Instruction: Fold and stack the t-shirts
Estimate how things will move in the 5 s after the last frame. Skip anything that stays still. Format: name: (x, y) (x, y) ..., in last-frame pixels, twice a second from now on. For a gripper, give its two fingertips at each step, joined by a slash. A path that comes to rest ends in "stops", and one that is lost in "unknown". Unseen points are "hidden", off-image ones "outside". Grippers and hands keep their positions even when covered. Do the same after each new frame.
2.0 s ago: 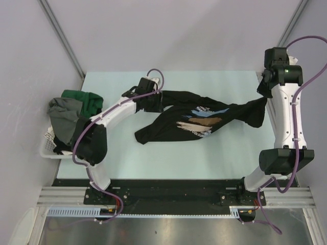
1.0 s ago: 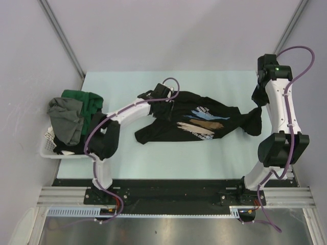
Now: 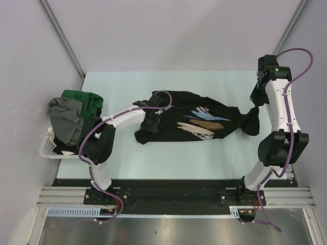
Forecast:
black printed t-shirt: (195, 118) (195, 118) (193, 110) (190, 97) (183, 93) (184, 101) (185, 110) (186, 116) stops
robot's left gripper: (147, 131)/(153, 132) (148, 131)/(148, 131) (139, 96)/(139, 96) (127, 79)/(127, 79) (109, 69)/(109, 69) (115, 72)/(115, 72) (132, 94)/(132, 94) (130, 91)/(135, 91) (155, 109)/(160, 110) (169, 127)/(174, 128) (174, 137)/(179, 139)
robot's right gripper: (257, 106)/(257, 106) (257, 106)/(257, 106) (262, 88)/(262, 88) (263, 74)/(263, 74) (263, 71)/(263, 71) (261, 70)/(261, 70) (243, 81)/(243, 81) (244, 83)/(245, 83) (243, 86)/(244, 87) (246, 84)/(248, 84) (249, 86)/(251, 87)

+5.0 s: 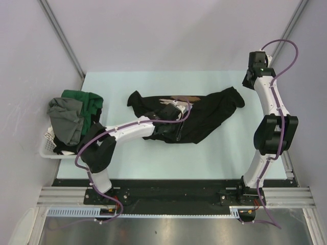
black printed t-shirt: (186, 116) (186, 116) (186, 116) (186, 116) (186, 116) (186, 116) (185, 116) (182, 117) stops
robot's left gripper: (174, 137)/(180, 139) (168, 140)/(174, 142) (169, 138)/(175, 140) (172, 135)/(178, 138) (175, 137)/(175, 137) (172, 131)/(172, 131) (154, 114)/(154, 114) (127, 99)/(127, 99) (129, 103)/(129, 103) (128, 107)/(128, 107) (129, 107)/(129, 107)
robot's right gripper: (249, 87)/(251, 87) (249, 87)/(251, 87) (250, 86)/(252, 87) (251, 86)/(253, 87) (252, 86)/(254, 87) (249, 93)/(252, 94) (240, 103)/(243, 104) (238, 93)/(242, 94) (205, 84)/(208, 85) (200, 88)/(203, 89) (202, 97)/(204, 97)

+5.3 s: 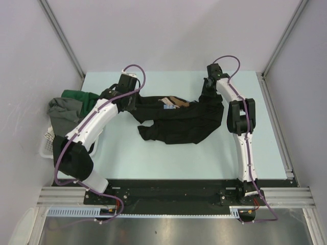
black printed t-shirt: (179, 118) (179, 113) (175, 93) (174, 81) (172, 49) (175, 41) (184, 60) (186, 49) (179, 49) (179, 34) (180, 42)
robot's left gripper: (128, 107)/(128, 107) (131, 88)/(131, 88) (116, 64)/(116, 64) (125, 48)/(125, 48) (105, 5)/(105, 5) outside (126, 24)/(126, 24) (118, 29)/(118, 29) (103, 8)/(103, 8) outside outside
robot's right gripper: (203, 98)/(203, 98) (213, 74)/(213, 74) (238, 54)/(238, 54) (234, 49)/(234, 49) (247, 12)/(247, 12) outside (262, 21)/(262, 21) (263, 11)/(263, 11) outside outside outside

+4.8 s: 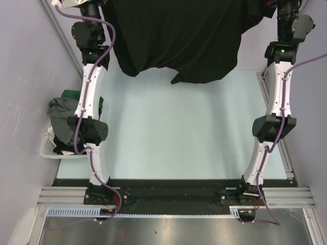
black printed t-shirt: (179, 34) (180, 54) (183, 56) (184, 59) (179, 96) (184, 126) (183, 140) (181, 143) stops
robot's left gripper: outside (113, 3)/(113, 3) (123, 13)/(123, 13) outside (106, 73)/(106, 73) (104, 129)/(104, 129) (116, 157)/(118, 156) (114, 137)/(121, 134) (118, 123)/(124, 120) (122, 117)/(128, 114) (126, 112)/(131, 109)
robot's right gripper: outside (257, 4)/(257, 4) (247, 20)/(247, 20) outside (264, 65)/(264, 65) (252, 124)/(252, 124) (237, 145)/(242, 148) (233, 133)/(240, 138) (224, 103)/(230, 105) (217, 101)/(223, 103) (216, 113)/(221, 115)

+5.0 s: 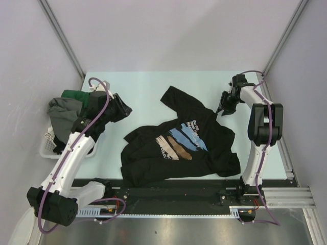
robot's right gripper: (216, 113)/(221, 115) (213, 112)/(218, 114) (214, 114)/(216, 115) (214, 111)/(214, 111) (221, 95)/(221, 95) (219, 109)/(221, 110) (217, 112)/(219, 114) (214, 112)/(217, 113) (215, 115)/(217, 116) (215, 116)/(217, 117) (211, 117)/(211, 117)

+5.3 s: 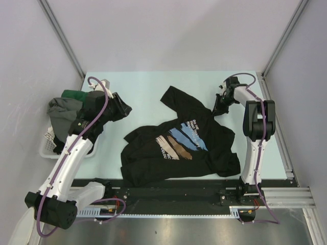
black printed t-shirt: (181, 143) (185, 139) (189, 135) (192, 132) (195, 131) stops
robot's left gripper: (125, 110)/(131, 108) (125, 110)/(130, 108) (125, 111)/(130, 109) (132, 112)/(137, 110) (143, 118)/(148, 116) (139, 123)/(146, 122) (140, 125)/(146, 123) (142, 123)/(144, 122) (143, 122)/(143, 122) (144, 114)/(144, 114) (131, 105)/(131, 105)
robot's right gripper: (211, 116)/(211, 116) (217, 106)/(217, 106) (227, 102)/(227, 102) (237, 103)/(237, 103) (237, 98)/(240, 99) (240, 90)/(243, 91) (240, 92)/(243, 94) (241, 92)/(244, 94) (241, 91)/(244, 93) (241, 91)/(244, 93) (240, 94)/(244, 96)

